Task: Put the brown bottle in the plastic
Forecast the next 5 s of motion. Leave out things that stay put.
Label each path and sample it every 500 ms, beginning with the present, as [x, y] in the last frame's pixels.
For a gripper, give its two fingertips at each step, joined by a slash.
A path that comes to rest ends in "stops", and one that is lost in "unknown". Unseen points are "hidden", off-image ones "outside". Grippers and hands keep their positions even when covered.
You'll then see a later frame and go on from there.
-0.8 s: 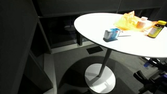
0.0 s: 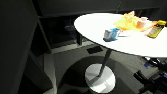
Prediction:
brown bottle with yellow cap: [157, 30] [157, 30] [157, 30] [157, 30] [157, 30] [157, 30] [157, 30] [157, 30] [157, 30] [156, 29] [158, 20]
black robot gripper: outside outside outside outside outside outside outside [164, 20]/[166, 21] [161, 22]/[166, 23] [160, 23]/[163, 23] [163, 13]/[166, 13]

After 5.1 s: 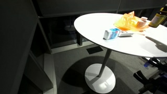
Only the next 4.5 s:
brown bottle with yellow cap: [158, 18] [157, 13] [153, 12] [147, 12] [141, 12] [137, 14] [135, 18] [134, 20] stops
black robot gripper: [163, 11]/[166, 11] [163, 6]/[165, 6] [158, 5]/[161, 6] [152, 5]/[154, 6] [144, 6]/[147, 7] [139, 9]/[142, 9] [137, 13]/[140, 13] [137, 14]/[141, 15] [140, 10]/[145, 12] [144, 7]/[149, 7]

